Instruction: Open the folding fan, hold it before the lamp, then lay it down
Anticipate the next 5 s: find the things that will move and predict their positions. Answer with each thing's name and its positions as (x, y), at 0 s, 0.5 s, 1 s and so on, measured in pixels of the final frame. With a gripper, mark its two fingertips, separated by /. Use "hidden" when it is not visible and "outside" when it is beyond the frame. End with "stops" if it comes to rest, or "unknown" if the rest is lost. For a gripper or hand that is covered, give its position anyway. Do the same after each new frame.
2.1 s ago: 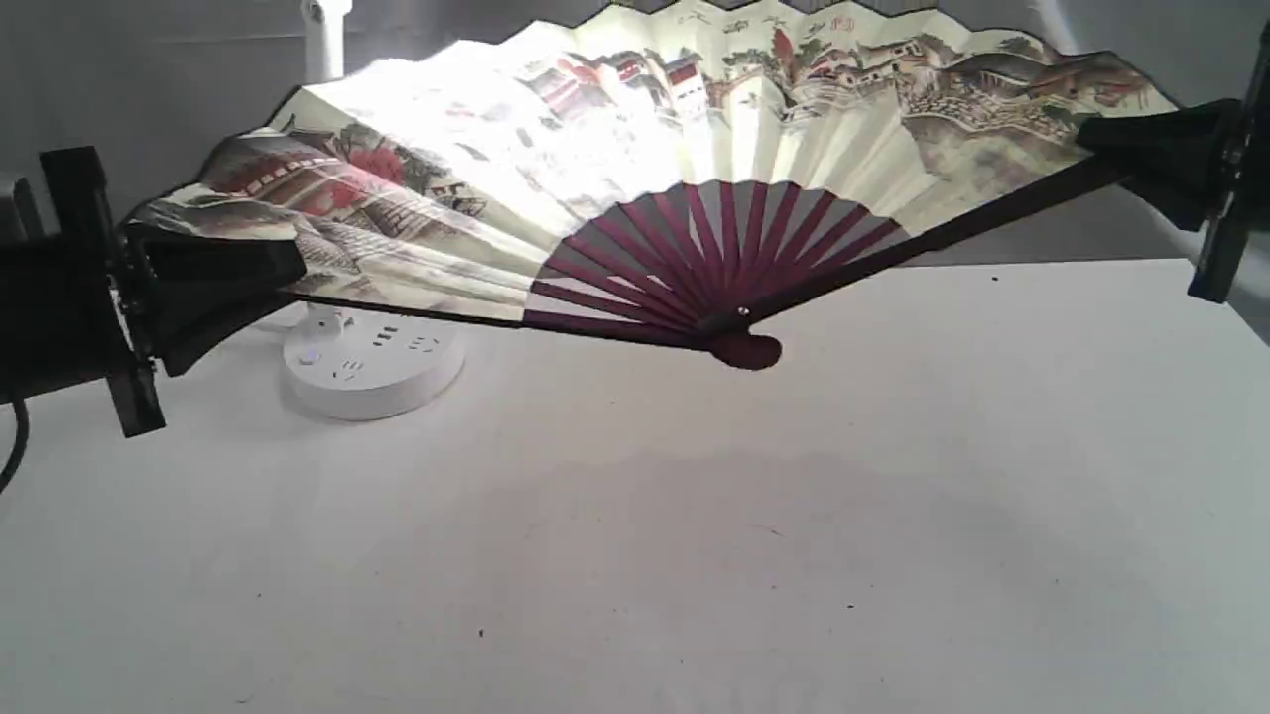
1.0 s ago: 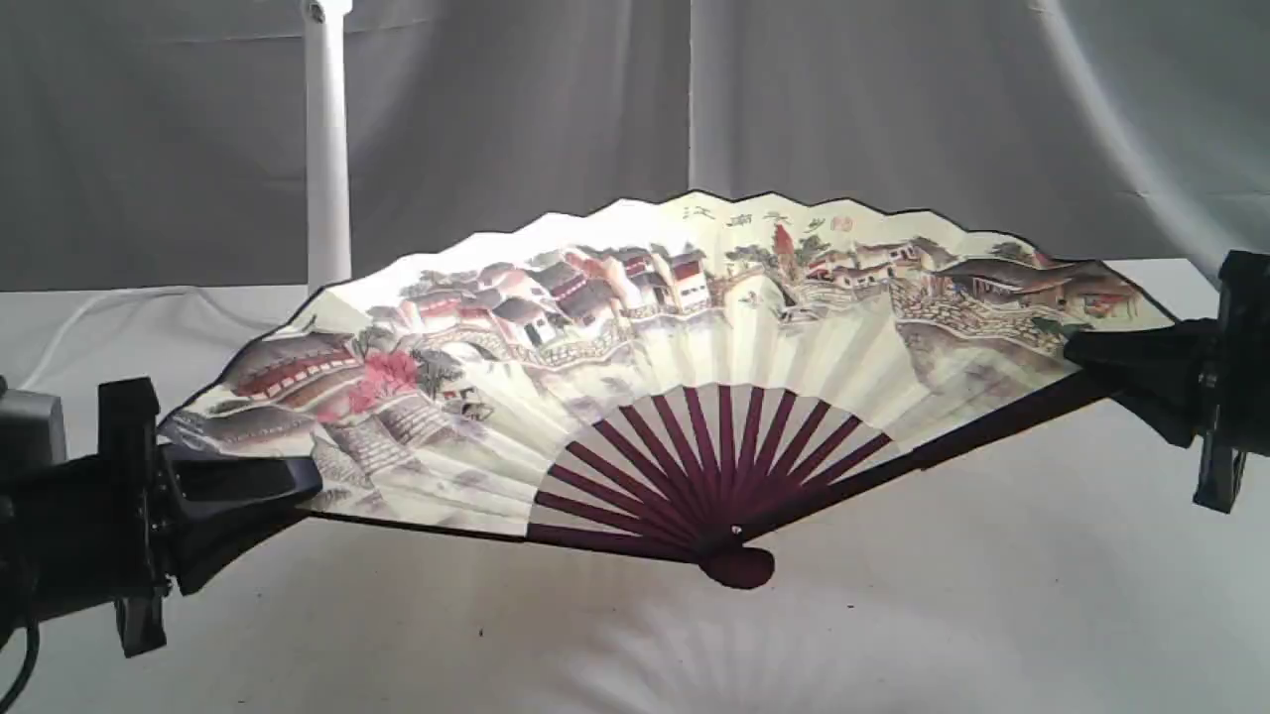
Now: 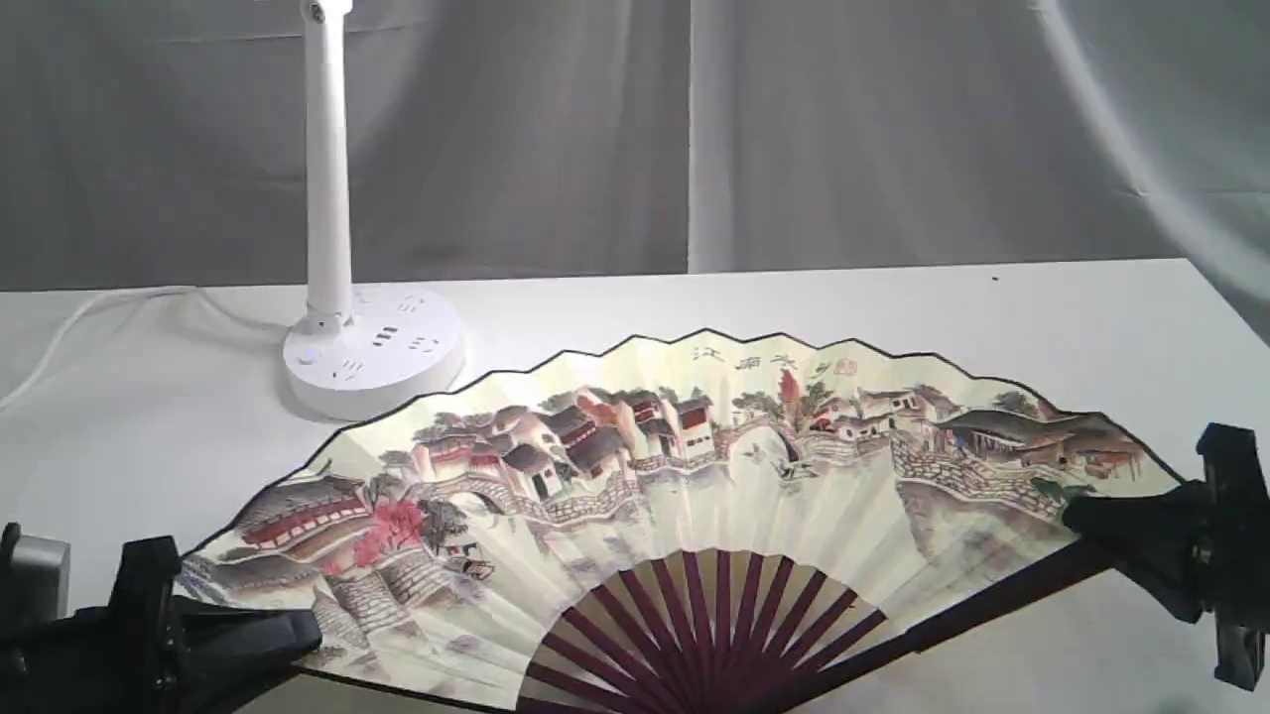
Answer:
painted paper folding fan: (685, 535) (685, 559) (682, 568) stops
robot's left gripper: (318, 633)/(319, 629) (317, 655)/(318, 652) (309, 673)/(316, 655) outside/(317, 636) outside/(311, 624) outside/(287, 671) (151, 616)/(234, 583) (125, 549)/(212, 535) (130, 550)/(184, 541) (152, 551)/(155, 550) (152, 552)/(155, 551)
robot's right gripper: (1065, 516)/(1066, 522) (1071, 546)/(1073, 554) (1071, 545)/(1074, 557) (1071, 531)/(1119, 615) (1098, 510)/(1149, 612) (1125, 496)/(1167, 595) (1175, 451)/(1196, 511) (1073, 354)/(1089, 365) (907, 245)/(939, 231) (1105, 112)/(1136, 75) (1085, 38)/outside

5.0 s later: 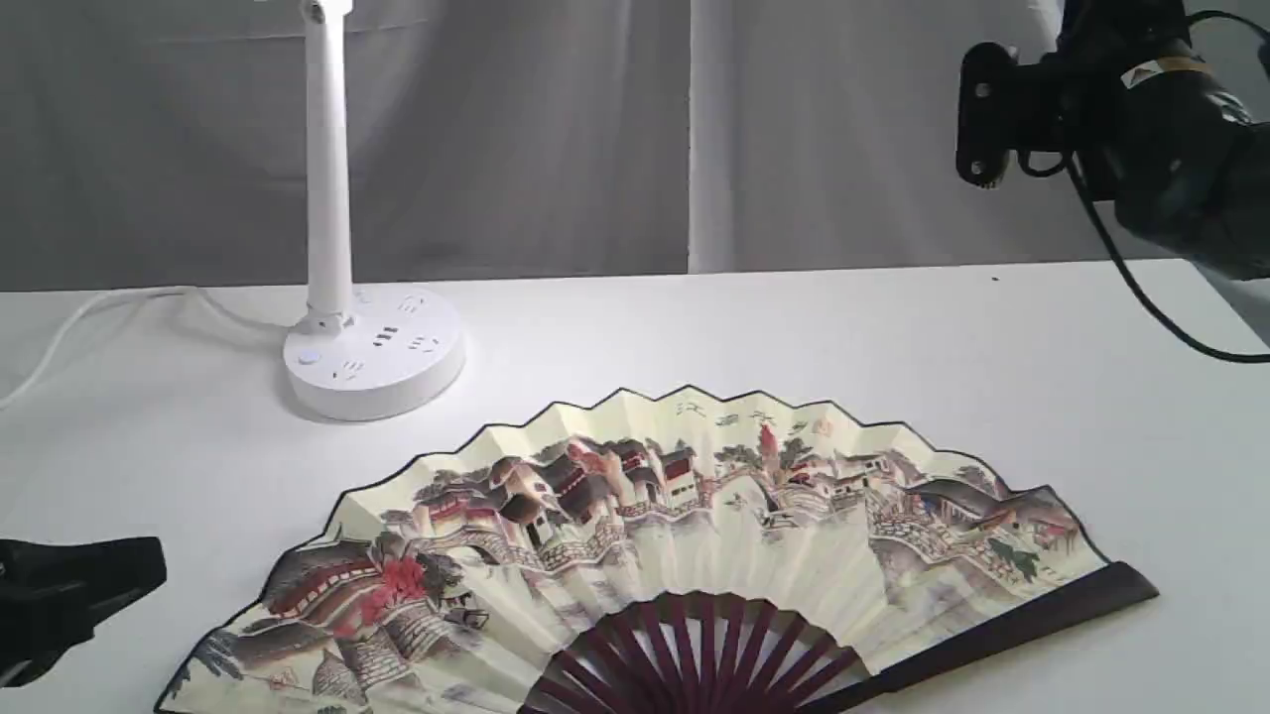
robot's left gripper: (152, 552)/(155, 551) (152, 555)/(154, 555) (152, 555)/(154, 555) (152, 555)/(154, 555) (151, 556)/(153, 555) (138, 562)/(141, 561) (138, 562)/(141, 561) (138, 562)/(141, 561) (139, 566)/(142, 566) (139, 566)/(142, 566) (119, 580)/(120, 580)
robot's right gripper: (1085, 38)/outside (1171, 45)/(1171, 45) (997, 131)/(997, 131) (805, 51)/(805, 51) (1055, 129)/(1055, 129) outside outside outside outside outside outside

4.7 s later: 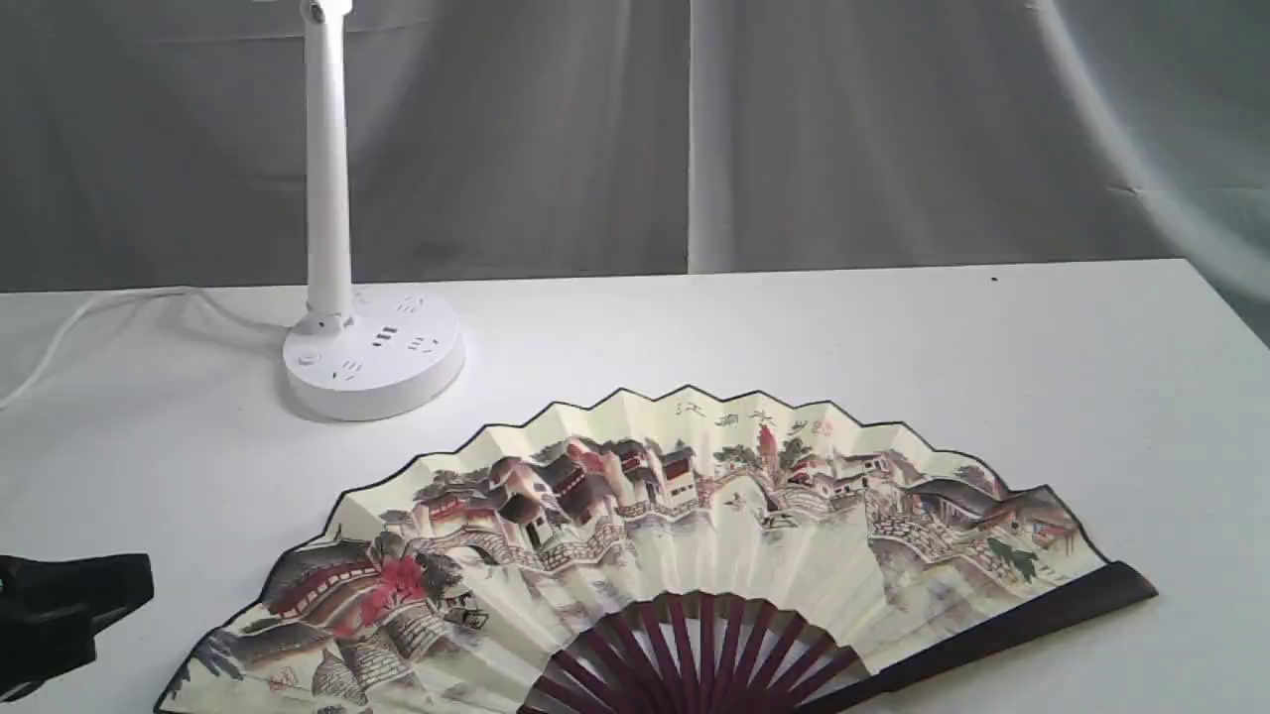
robot's left gripper: (139, 568)/(142, 567) (66, 564)/(66, 564) outside outside outside outside (50, 355)/(50, 355) (354, 369)/(354, 369) (324, 328)/(324, 328) (11, 259)/(12, 259) outside

